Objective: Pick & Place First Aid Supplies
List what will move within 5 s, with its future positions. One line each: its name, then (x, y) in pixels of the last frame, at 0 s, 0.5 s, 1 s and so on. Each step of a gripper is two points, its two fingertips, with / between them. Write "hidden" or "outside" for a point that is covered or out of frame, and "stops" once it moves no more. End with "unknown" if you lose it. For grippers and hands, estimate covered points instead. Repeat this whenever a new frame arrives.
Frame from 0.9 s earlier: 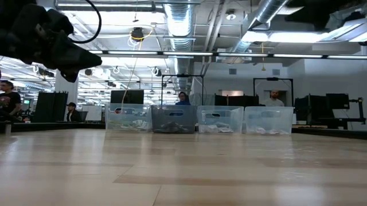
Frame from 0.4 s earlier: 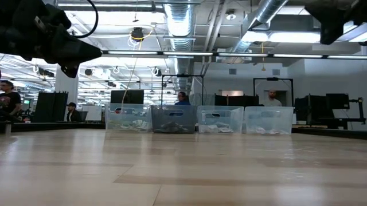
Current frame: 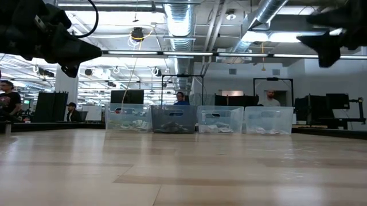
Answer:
robot's right gripper: (310, 15)/(299, 32) (300, 25)/(294, 40) stops

